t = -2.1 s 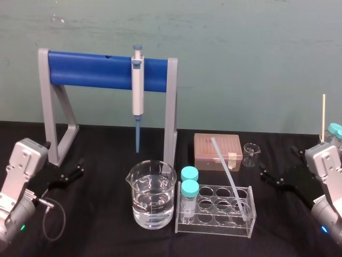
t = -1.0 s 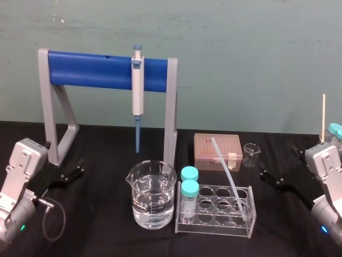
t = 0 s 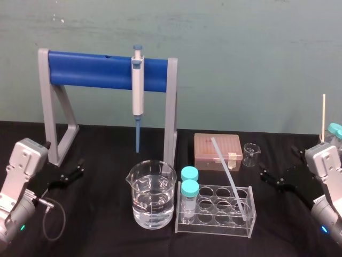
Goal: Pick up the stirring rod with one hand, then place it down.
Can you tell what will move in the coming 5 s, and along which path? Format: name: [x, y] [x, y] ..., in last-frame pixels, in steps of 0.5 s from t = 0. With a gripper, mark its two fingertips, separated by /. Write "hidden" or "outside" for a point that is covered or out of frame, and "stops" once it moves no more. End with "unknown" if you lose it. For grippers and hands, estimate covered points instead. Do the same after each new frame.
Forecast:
right gripper: [261, 165]/[293, 148] [261, 165]/[293, 148] [252, 158]/[284, 139] [240, 149]/[272, 128] [227, 148]/[257, 127] [215, 151]/[242, 131] [209, 156]/[234, 137] [205, 159]/[229, 142] [205, 159]/[228, 143] [208, 157]/[225, 144] [214, 154]/[221, 148]

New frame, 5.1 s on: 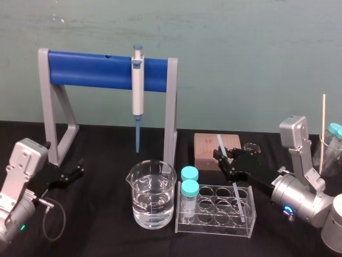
translucent white stirring rod: [231, 178] [233, 169] [235, 160] [241, 152] [251, 144] [259, 138] stops
right gripper: [215, 154]/[221, 149] [218, 145]/[224, 140] [222, 136]/[226, 131] [229, 128]/[234, 123] [240, 121]/[245, 116] [249, 115]/[254, 111] stops

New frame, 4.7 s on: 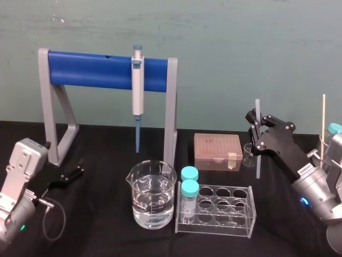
translucent white stirring rod: [258, 139] [258, 139] [258, 139] [258, 139] [258, 139] [249, 142] [239, 145] [233, 151] [232, 154] [231, 158] [230, 163]
right gripper: [248, 116]/[254, 111] [248, 116]/[254, 111] [248, 116]/[254, 111] [248, 116]/[254, 111] [248, 116]/[254, 111] [238, 120]/[244, 114] [227, 124]/[233, 118] [220, 129]/[226, 124] [219, 132]/[224, 126] [217, 136]/[223, 131] [215, 141]/[221, 135]

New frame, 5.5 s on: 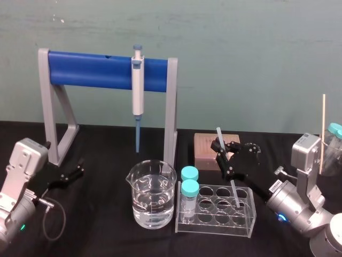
translucent white stirring rod: [229, 168] [230, 174] [230, 177] stops
right gripper: [213, 145]/[219, 140] [212, 152]/[217, 146] [212, 154]/[217, 149] [212, 155]/[217, 149] [207, 156]/[219, 145] [203, 158]/[222, 142] [201, 161]/[225, 140] [201, 156]/[226, 135] [219, 133]/[250, 113] [243, 140]/[275, 125] [247, 158]/[279, 144]

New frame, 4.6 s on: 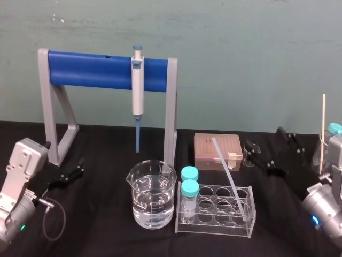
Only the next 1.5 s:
right gripper: [248, 143]/[280, 130] [247, 162]/[279, 148] stops

